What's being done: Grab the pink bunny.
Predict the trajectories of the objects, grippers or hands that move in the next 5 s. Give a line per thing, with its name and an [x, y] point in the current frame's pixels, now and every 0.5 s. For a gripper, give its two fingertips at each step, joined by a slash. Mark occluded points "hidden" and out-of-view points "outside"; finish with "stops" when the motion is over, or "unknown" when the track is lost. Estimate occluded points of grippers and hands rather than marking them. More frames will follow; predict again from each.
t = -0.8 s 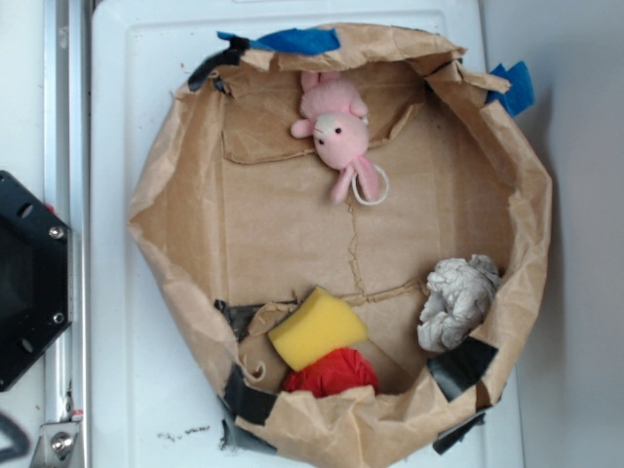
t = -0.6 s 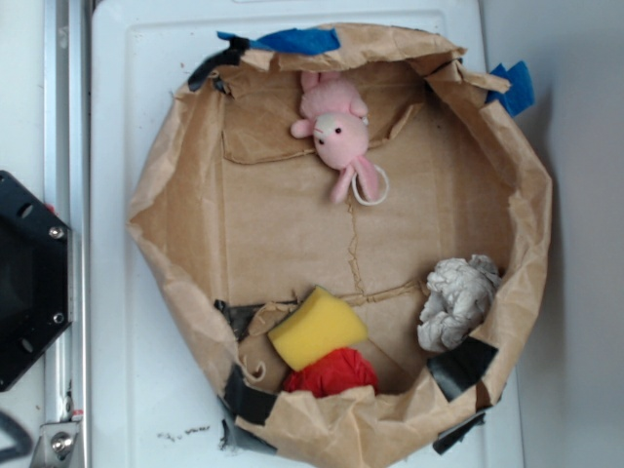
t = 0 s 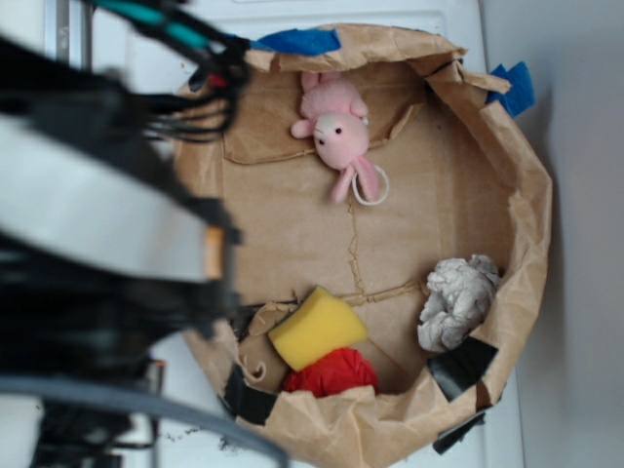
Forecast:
pink plush bunny: [336, 129] hidden hidden [336, 129] [336, 129] [336, 129] hidden [284, 119] hidden hidden [285, 125]
robot's right gripper: [154, 230]/[136, 386] [305, 220]/[228, 325] [306, 153]/[237, 250] [341, 161]/[263, 241] [384, 162]/[302, 214] [377, 150]/[300, 192] [353, 140]/[283, 183] [312, 156]/[259, 189] [320, 158]/[274, 187] [325, 160]/[280, 197] [362, 165]/[330, 233]

